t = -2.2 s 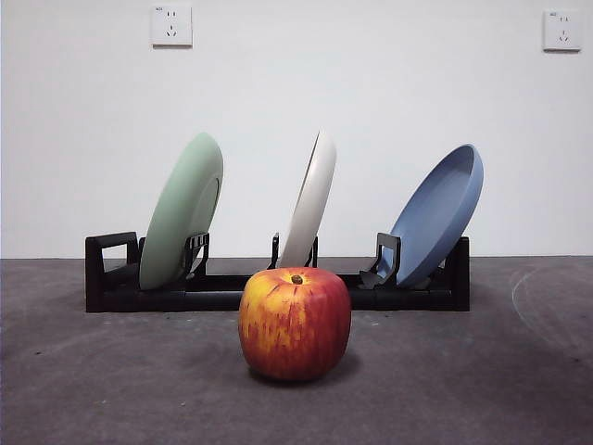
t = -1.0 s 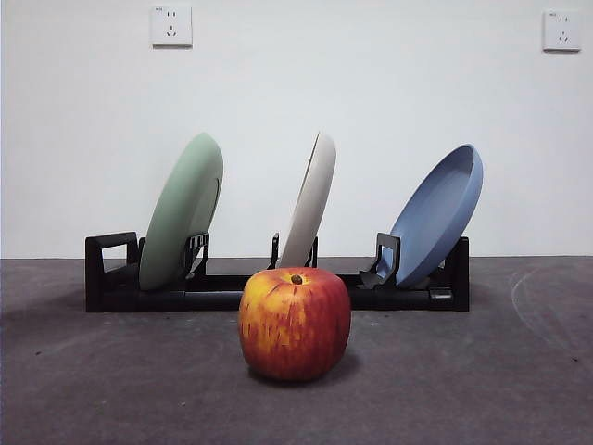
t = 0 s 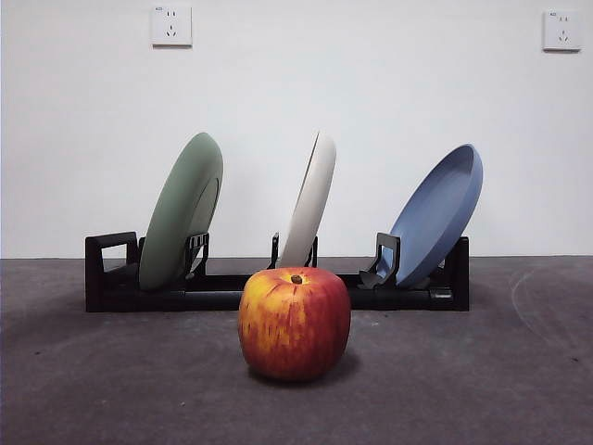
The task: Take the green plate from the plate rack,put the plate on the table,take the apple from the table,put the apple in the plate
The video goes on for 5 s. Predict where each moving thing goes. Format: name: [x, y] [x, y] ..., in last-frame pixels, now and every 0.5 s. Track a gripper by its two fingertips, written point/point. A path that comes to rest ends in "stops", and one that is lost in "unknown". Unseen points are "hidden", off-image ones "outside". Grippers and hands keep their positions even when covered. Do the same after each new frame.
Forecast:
green plate: [182, 210] [182, 210] [182, 210] [187, 200] [179, 11] [50, 0] [46, 150] [66, 297] [79, 349] [79, 363] [79, 363]
left gripper: outside [174, 57]/[239, 43] [160, 154]/[224, 154] [201, 141]/[221, 150] outside outside outside [105, 274]/[120, 287] [106, 363]/[144, 394] [91, 233]/[163, 250] [111, 31]/[183, 7]

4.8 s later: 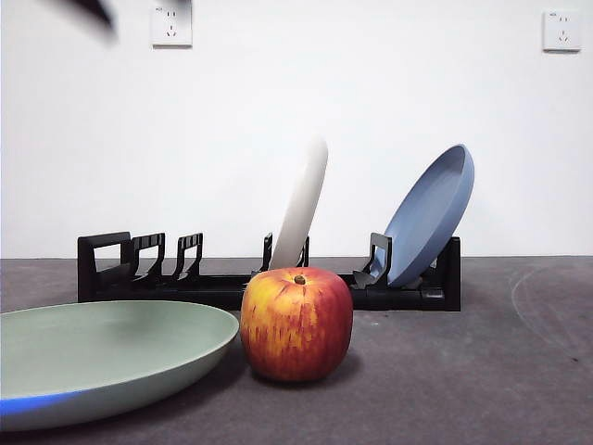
red and yellow apple: [296, 324] [296, 324] [296, 324] [296, 324] [296, 324] [297, 318] [300, 288] [185, 157] [78, 175] [81, 286] [84, 305]
right gripper: outside outside [268, 92]/[359, 143] [254, 189]/[345, 215] [245, 286]/[339, 288] [255, 295]/[345, 290] [268, 263]/[344, 257] [159, 118]/[237, 148] [45, 134]/[141, 162] [43, 261]/[138, 259] [47, 287]/[139, 276]

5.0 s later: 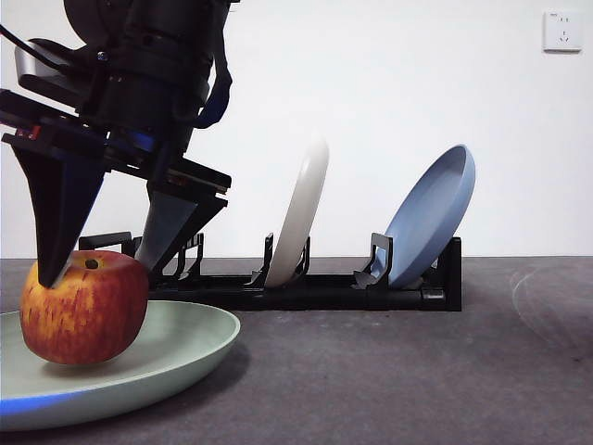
red and yellow apple: [84, 306] [85, 308] [83, 314] [81, 316] [79, 316] [73, 316] stops
right gripper: [47, 287]/[139, 276] [47, 290]/[139, 279] [45, 295]/[137, 283] [44, 297]/[135, 286] [43, 302]/[143, 292] [43, 288]/[171, 286] [31, 121]/[158, 158] outside outside outside outside

